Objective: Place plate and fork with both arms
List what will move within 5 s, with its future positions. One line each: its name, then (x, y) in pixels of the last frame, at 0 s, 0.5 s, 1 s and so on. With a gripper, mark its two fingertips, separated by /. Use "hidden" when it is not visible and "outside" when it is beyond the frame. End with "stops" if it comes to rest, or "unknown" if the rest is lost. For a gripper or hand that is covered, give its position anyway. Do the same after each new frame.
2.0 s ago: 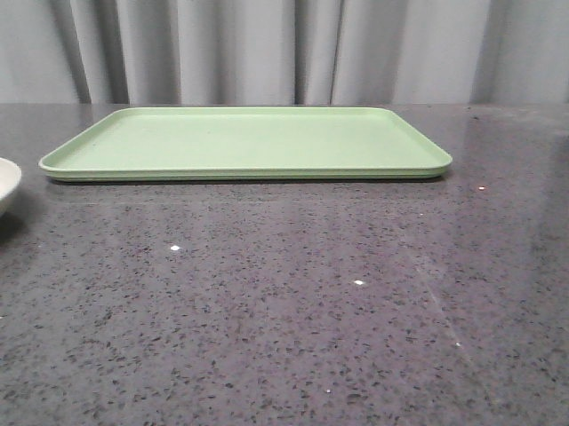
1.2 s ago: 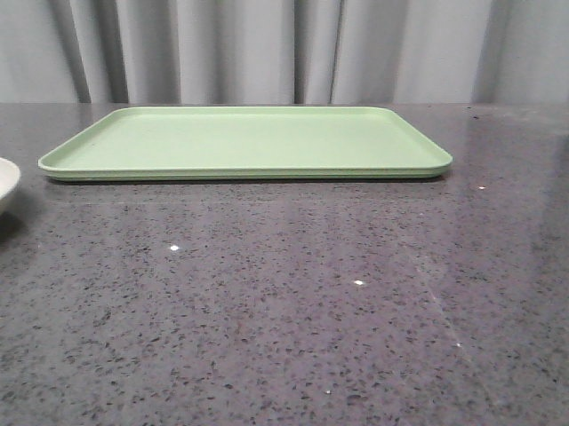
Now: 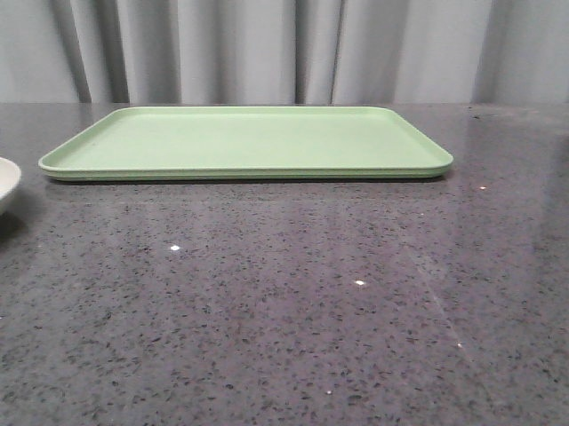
pale pink plate: (0, 188) (0, 188) (0, 188) (0, 188) (0, 188) (0, 188) (0, 195) (70, 166) (157, 128) (244, 90) (254, 101)
yellow fork: hidden hidden hidden hidden hidden hidden (0, 195) (78, 166) (175, 130) (273, 94) (281, 106)
light blue spoon: hidden hidden hidden hidden hidden hidden hidden hidden hidden (229, 89) (238, 100)
robot's left gripper: outside outside outside outside outside outside outside outside outside (150, 70)/(152, 70) (184, 86)/(186, 86)

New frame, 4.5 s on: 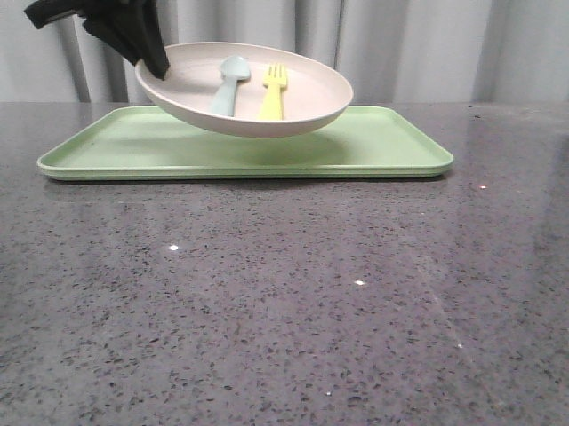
pale pink plate: (244, 90) (254, 101) (263, 112) (270, 122) (275, 132) stops
yellow fork: (273, 94) (281, 106) (289, 118) (294, 126) (298, 132) stops
light blue spoon: (229, 89) (238, 100) (248, 112) (254, 122) (257, 130) stops
robot's left gripper: (150, 70)/(152, 70) (184, 86)/(186, 86) (178, 85)/(180, 84) (181, 102)/(183, 102) (174, 105)/(189, 101) (141, 88)/(168, 83) (19, 16)/(54, 13) outside outside stops
robot's right gripper: outside outside outside outside outside outside outside outside (316, 37)/(366, 38) (287, 106)/(335, 107) (284, 136)/(330, 135)

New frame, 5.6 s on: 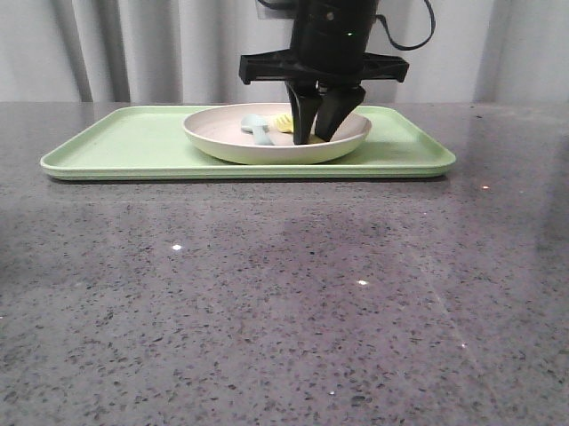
yellow fork: (302, 132) (302, 132) (304, 106) (369, 63) (421, 80) (402, 129) (401, 134) (401, 140) stops
robot's right gripper: (297, 137)/(315, 137) (297, 137)/(315, 136) (297, 109)/(315, 109) (368, 62)/(386, 63) (413, 83)/(431, 84) (393, 125)/(410, 127) (387, 125)/(415, 128) (399, 70)/(429, 75) outside outside outside

